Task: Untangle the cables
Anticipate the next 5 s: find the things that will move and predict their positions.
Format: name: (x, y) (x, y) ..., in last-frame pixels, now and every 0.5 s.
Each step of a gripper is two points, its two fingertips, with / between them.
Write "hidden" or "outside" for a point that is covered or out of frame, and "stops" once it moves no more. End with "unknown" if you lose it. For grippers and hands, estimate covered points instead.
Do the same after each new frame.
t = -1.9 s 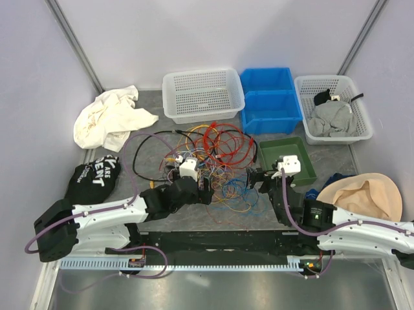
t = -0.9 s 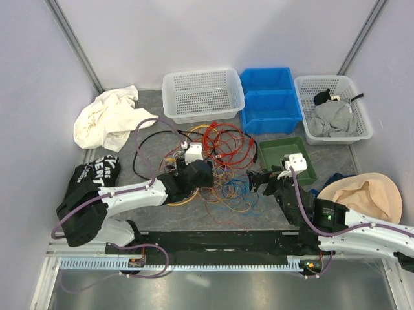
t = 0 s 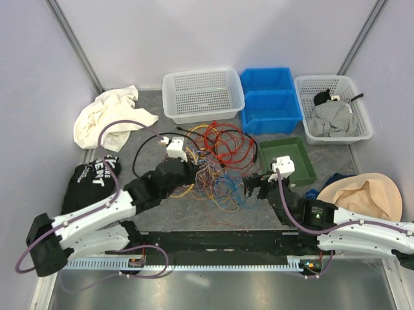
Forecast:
short yellow cable: (184, 173) (191, 171) (191, 168) (193, 168) (201, 151) (213, 135) (212, 134) (205, 137) (194, 107) (200, 107) (199, 95)
thin white wire: (201, 168) (201, 170) (199, 172) (199, 173) (203, 176) (207, 175) (207, 177) (208, 179) (199, 166) (199, 172) (198, 173)
thin dark brown wire: (183, 180) (181, 183) (181, 183) (181, 183) (177, 190) (175, 194) (175, 194) (176, 194) (177, 201) stops
robot's left gripper: (198, 167)/(198, 167) (204, 177)/(204, 177) (204, 179)/(204, 179) (205, 180)/(205, 180) (187, 167)/(206, 171) (169, 160)/(187, 159) (203, 153)/(218, 167) (219, 158)/(219, 158) (209, 112)/(209, 112) (215, 107)/(215, 107) (218, 101)/(218, 101)
robot's right gripper: (243, 175)/(267, 171) (221, 146)/(245, 142) (201, 161)/(218, 154) (194, 167)/(206, 161) (208, 151)/(208, 151) (223, 120)/(223, 120) (220, 126)/(220, 126) (212, 129)/(230, 124) (228, 154)/(246, 147) (208, 159)/(222, 152) (205, 163)/(205, 163)

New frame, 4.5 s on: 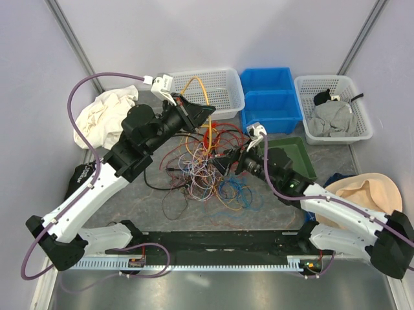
short yellow cable: (200, 107) (199, 95) (198, 84) (200, 76) (207, 77) (215, 94) stops
thin white wire: (199, 172) (198, 173) (198, 174) (198, 175) (198, 175) (198, 175) (200, 179) (200, 178) (200, 172) (194, 165) (199, 173)
thin yellow wire: (219, 188) (219, 189) (219, 189) (219, 190) (219, 190) (219, 190) (219, 190) (219, 190) (220, 187) (212, 177) (219, 185)
robot's left gripper: (214, 107)/(214, 107) (218, 102)/(218, 102) (210, 69)/(210, 69) (209, 71)/(209, 71) (211, 62)/(212, 61) (196, 75)/(218, 71) (203, 149)/(226, 149) (202, 173)/(220, 173) (211, 163)/(211, 163) (188, 120)/(188, 120) (207, 129)/(207, 129)
robot's right gripper: (209, 159)/(224, 151) (204, 162)/(204, 162) (213, 177)/(218, 175) (226, 159)/(245, 155) (241, 164)/(261, 160) (245, 165)/(266, 161) (250, 167)/(271, 164) (250, 172)/(270, 170) (253, 173)/(273, 171) (249, 172)/(269, 169) (239, 163)/(259, 158)

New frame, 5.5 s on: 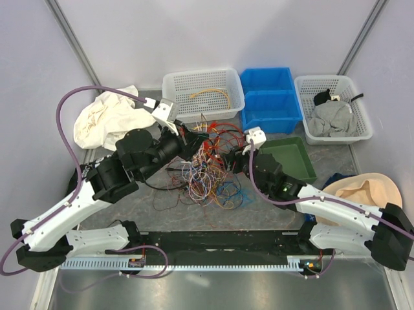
thin blue wire: (230, 192) (232, 180) (232, 174) (232, 174) (232, 170) (224, 155) (224, 144) (233, 137) (242, 127) (251, 118) (247, 116)
thin blue wire: (229, 192) (232, 195) (232, 195) (232, 195) (232, 195) (228, 191) (227, 185) (229, 179) (230, 173) (232, 167) (230, 166)
thin white wire: (200, 174) (197, 187) (197, 189) (193, 189) (189, 187) (185, 186) stops
robot's left gripper: (208, 134)/(208, 134) (175, 143)/(200, 145) (188, 151)/(206, 159) (215, 160)/(226, 176) (218, 166)/(218, 166) (200, 92)/(200, 92) (230, 63)/(230, 63) (232, 58)/(232, 58) (232, 59)/(232, 59) (176, 85)/(206, 92) (162, 137)/(183, 140)
robot's right gripper: (221, 152)/(231, 149) (242, 119)/(242, 119) (241, 101)/(241, 101) (239, 106)/(239, 106) (248, 105)/(248, 105) (249, 137)/(269, 130) (243, 147)/(262, 134) (221, 152)/(234, 143) (213, 134)/(213, 134) (239, 94)/(239, 94) (239, 88)/(239, 88)

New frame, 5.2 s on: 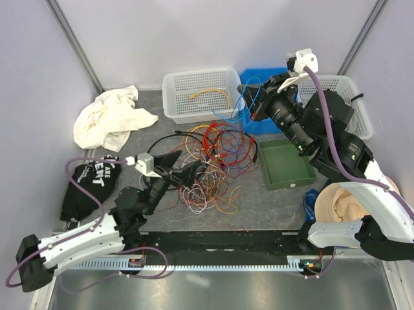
thin blue wire: (241, 118) (241, 124) (241, 126) (243, 124) (251, 117) (251, 94) (249, 70) (257, 63) (265, 67) (261, 87) (263, 94)
thin white wire: (184, 185) (184, 185) (184, 185) (186, 185) (193, 185) stops
robot's left gripper: (183, 150)/(201, 159) (207, 152)/(221, 170) (223, 149)/(234, 161) (214, 152)/(214, 152) (166, 183)/(170, 180) (169, 189)/(180, 182) (174, 198)/(185, 191) (175, 199)/(185, 193) stops
robot's right gripper: (241, 85)/(241, 85) (231, 94)/(231, 94) (234, 99)/(234, 99) (238, 101)/(238, 101) (244, 94)/(244, 94) (243, 78)/(243, 78) (255, 64)/(255, 64) (267, 61)/(267, 61) (270, 47)/(270, 47) (269, 85)/(269, 85) (273, 82)/(273, 82)

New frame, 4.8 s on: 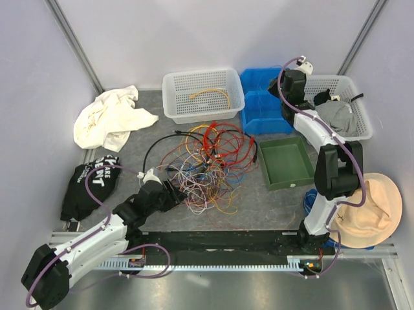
thin blue wire: (263, 92) (264, 98) (260, 105) (258, 108) stops
thin blue wire: (224, 173) (224, 173) (224, 173) (224, 173) (224, 173) (224, 173) (226, 168) (232, 152) (232, 140) (229, 149) (233, 147)
robot's left gripper: (177, 200)/(186, 195) (178, 200)/(187, 195) (178, 200)/(188, 194) (179, 194)/(188, 189) (179, 192)/(188, 188) (178, 193)/(187, 189) (177, 194)/(185, 189) (168, 171)/(176, 168) (186, 141)/(197, 151) (209, 136)/(216, 155) (206, 136)/(221, 143)
robot's right gripper: (272, 80)/(272, 80) (271, 91)/(271, 91) (263, 97)/(278, 107) (221, 150)/(236, 150) (224, 168)/(239, 167) (223, 159)/(235, 158) (229, 147)/(229, 147) (245, 122)/(245, 122) (237, 113)/(237, 113) (229, 126)/(229, 126) (241, 125)/(241, 125)

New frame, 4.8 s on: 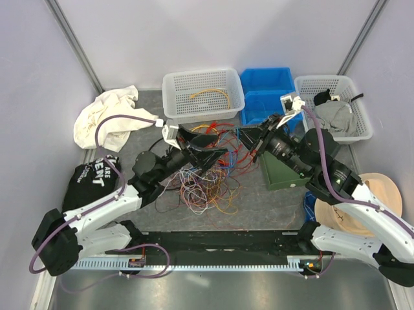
thin blue wire: (230, 150) (241, 141) (241, 141) (243, 140) (246, 139) (250, 135) (255, 113) (258, 108) (265, 109) stops
thick black cable: (180, 158) (180, 158) (180, 158) (180, 158) (180, 158) (180, 159) (181, 165) stops
thin yellow wire: (221, 191) (221, 191) (221, 191) (221, 191) (221, 191) (221, 191) (227, 191) stops
thin dark brown wire: (172, 198) (172, 198) (172, 198) (172, 198) (172, 198) (172, 198) (178, 202) stops
robot's left gripper: (218, 135)/(227, 148) (173, 151)/(191, 147) (200, 160)/(215, 172) (217, 160)/(230, 175) (228, 160)/(228, 160) (177, 169)/(177, 169) (184, 185)/(184, 185) (180, 171)/(180, 171) (175, 172)/(175, 172) (173, 160)/(173, 160) (172, 133)/(172, 133)
robot's right gripper: (233, 127)/(233, 127) (250, 112)/(250, 112) (249, 110)/(249, 110) (253, 110)/(253, 110) (258, 109)/(258, 109) (257, 100)/(257, 100) (273, 71)/(273, 71) (276, 74)/(276, 74) (284, 81)/(288, 83) (255, 91)/(273, 98) (207, 151)/(219, 144)

